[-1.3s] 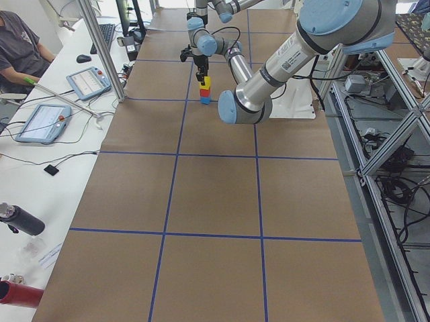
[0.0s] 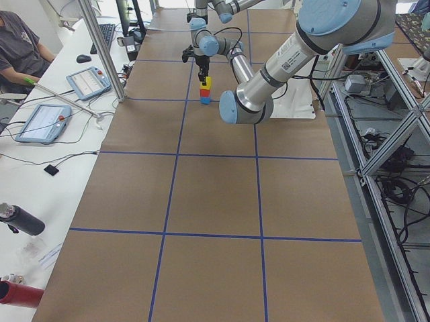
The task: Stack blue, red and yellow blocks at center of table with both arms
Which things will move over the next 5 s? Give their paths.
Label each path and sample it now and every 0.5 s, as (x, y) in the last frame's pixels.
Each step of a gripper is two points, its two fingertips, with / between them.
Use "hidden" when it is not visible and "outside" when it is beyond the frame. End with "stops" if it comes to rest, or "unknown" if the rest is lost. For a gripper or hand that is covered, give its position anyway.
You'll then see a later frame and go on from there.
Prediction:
robot's left gripper: (205, 86)/(207, 80) (204, 86)/(206, 81) (203, 86)/(206, 81) (203, 87)/(206, 81) (203, 87)/(206, 78) (203, 85)/(206, 75) (204, 103)/(209, 92) (196, 148)/(203, 134) (190, 194)/(198, 176) (186, 215)/(192, 193) (188, 223)/(194, 200)
robot's right gripper: (203, 46)/(204, 40) (203, 46)/(205, 41) (203, 46)/(205, 41) (203, 46)/(205, 41) (203, 46)/(205, 41) (203, 46)/(205, 41) (204, 45)/(206, 39) (205, 37)/(207, 32) (206, 28)/(208, 24) (208, 24)/(209, 19) (207, 22)/(208, 17)

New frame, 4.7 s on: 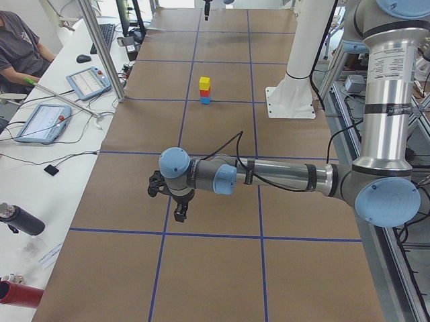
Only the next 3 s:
robot's left gripper: (184, 219)/(190, 197) (195, 226)/(200, 203) (203, 230)/(207, 207) (200, 229)/(205, 206) (193, 231)/(198, 208) (189, 230)/(193, 207) (187, 232)/(191, 209)
robot's right gripper: (207, 23)/(208, 18) (207, 21)/(207, 16) (212, 19)/(212, 14) (214, 19)/(214, 13) (215, 16)/(214, 10) stops

